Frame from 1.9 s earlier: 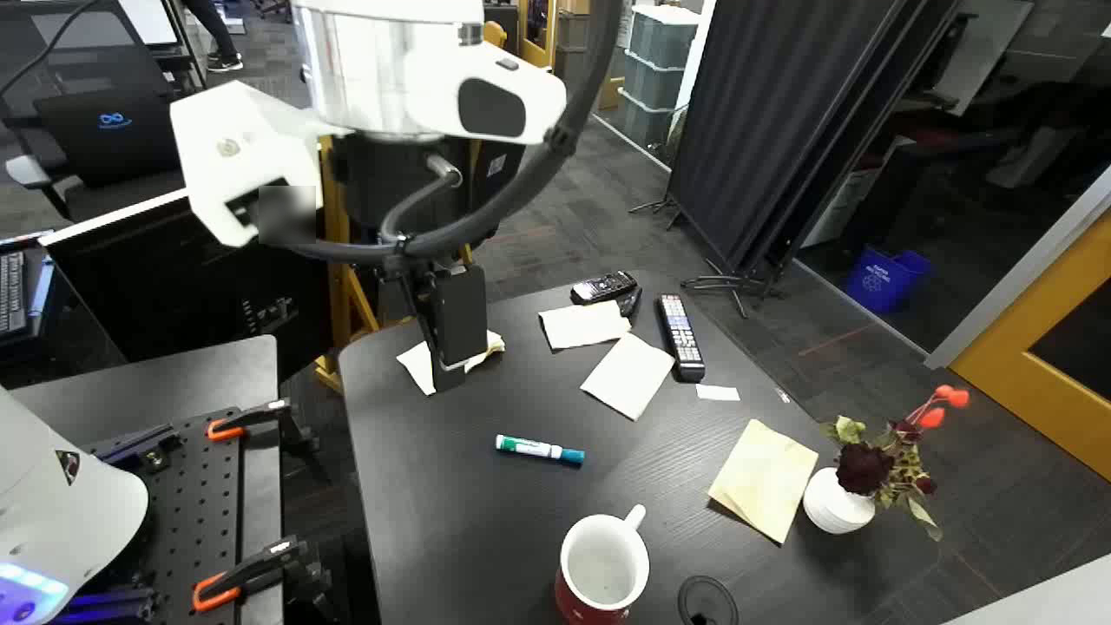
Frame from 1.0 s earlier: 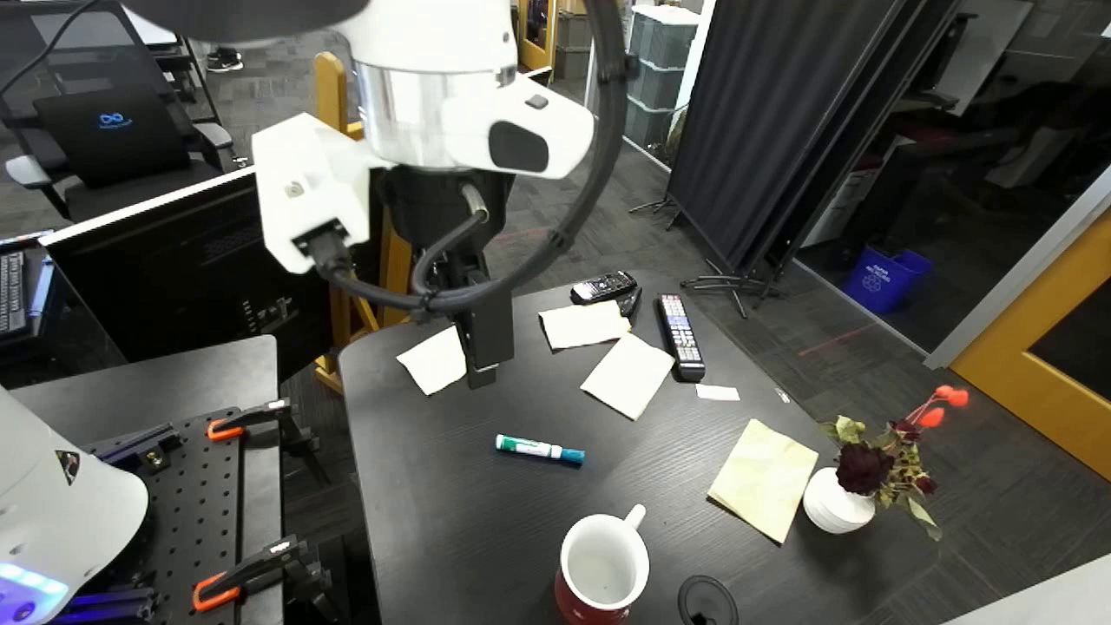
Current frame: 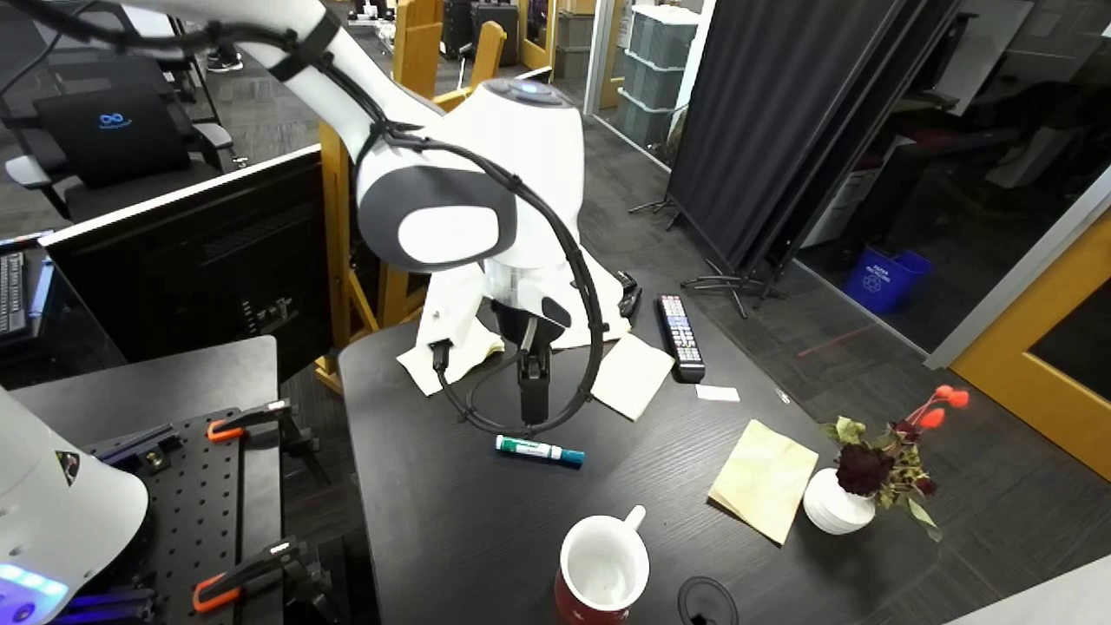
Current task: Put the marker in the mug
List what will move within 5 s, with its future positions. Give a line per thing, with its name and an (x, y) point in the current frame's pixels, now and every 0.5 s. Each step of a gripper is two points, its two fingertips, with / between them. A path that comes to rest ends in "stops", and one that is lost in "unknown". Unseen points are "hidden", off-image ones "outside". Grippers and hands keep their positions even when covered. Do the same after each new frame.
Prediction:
green and white marker: (540, 450) (540, 450) (540, 450) (540, 450) (540, 450) (540, 450) (540, 450) (539, 453) (555, 427) (578, 399) (596, 420)
gripper: (537, 421)/(534, 365) (531, 448)/(532, 393) (538, 460)/(539, 405) (546, 465)/(546, 412) (549, 469)/(548, 418) (556, 474)/(554, 423) (556, 474)/(554, 440) (557, 464)/(557, 453) (571, 441)/(570, 430) (600, 403)/(597, 392) (622, 423)/(620, 410)

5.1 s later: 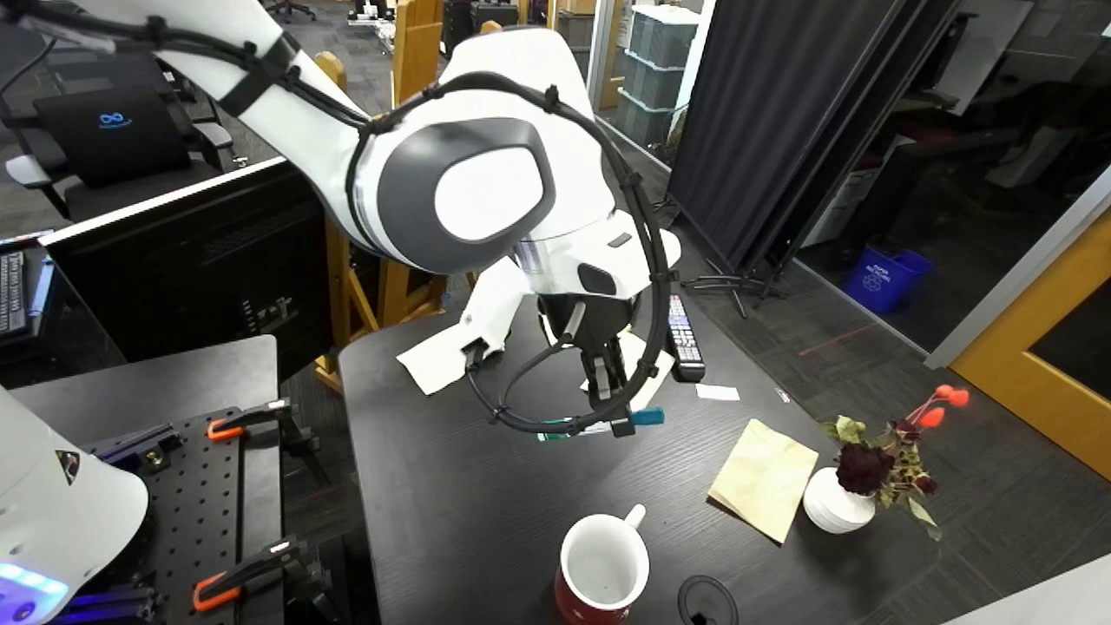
green and white marker: (601, 425) (623, 425) (637, 424) (649, 423) (660, 434) (668, 477) (666, 509) (660, 536) (663, 547) (637, 570) (627, 575)
gripper: (627, 429)/(625, 417) (650, 431)/(651, 418) (660, 427)/(665, 415) (655, 410)/(664, 401) (675, 434)/(685, 426) (682, 485)/(694, 476) (674, 523)/(687, 514) (666, 547)/(679, 539) (671, 555)/(684, 547) (646, 576)/(661, 567) (614, 618)/(664, 588)

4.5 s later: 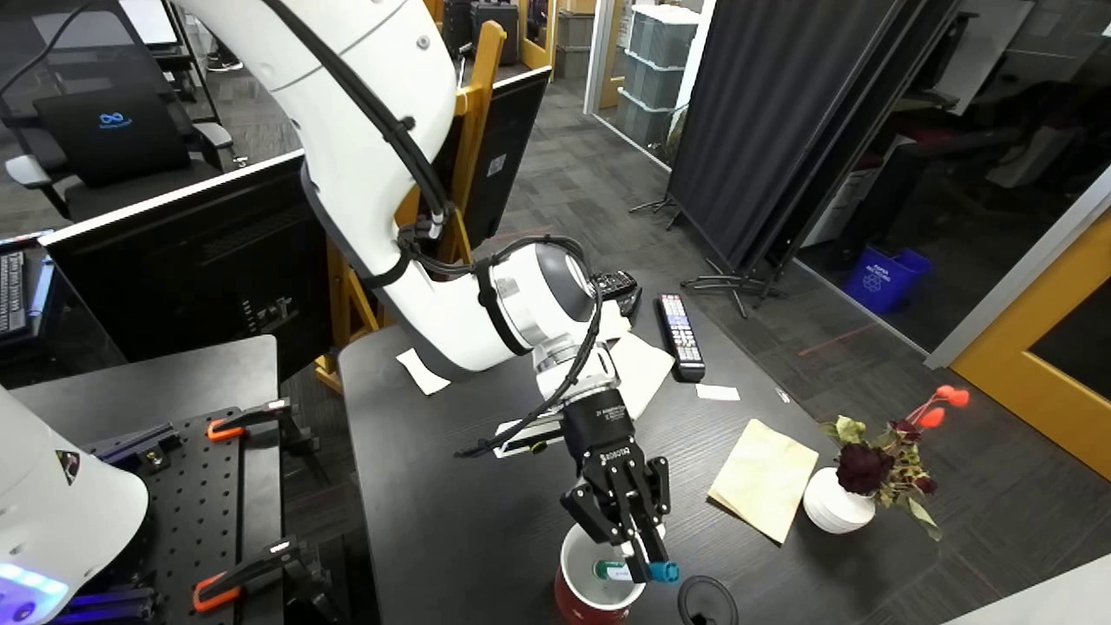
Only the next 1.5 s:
green and white marker: (635, 571) (626, 575) (618, 579) (609, 583)
gripper: (644, 578)/(660, 568) (613, 621)/(665, 589) (632, 609)/(696, 568) (668, 498)/(724, 457)

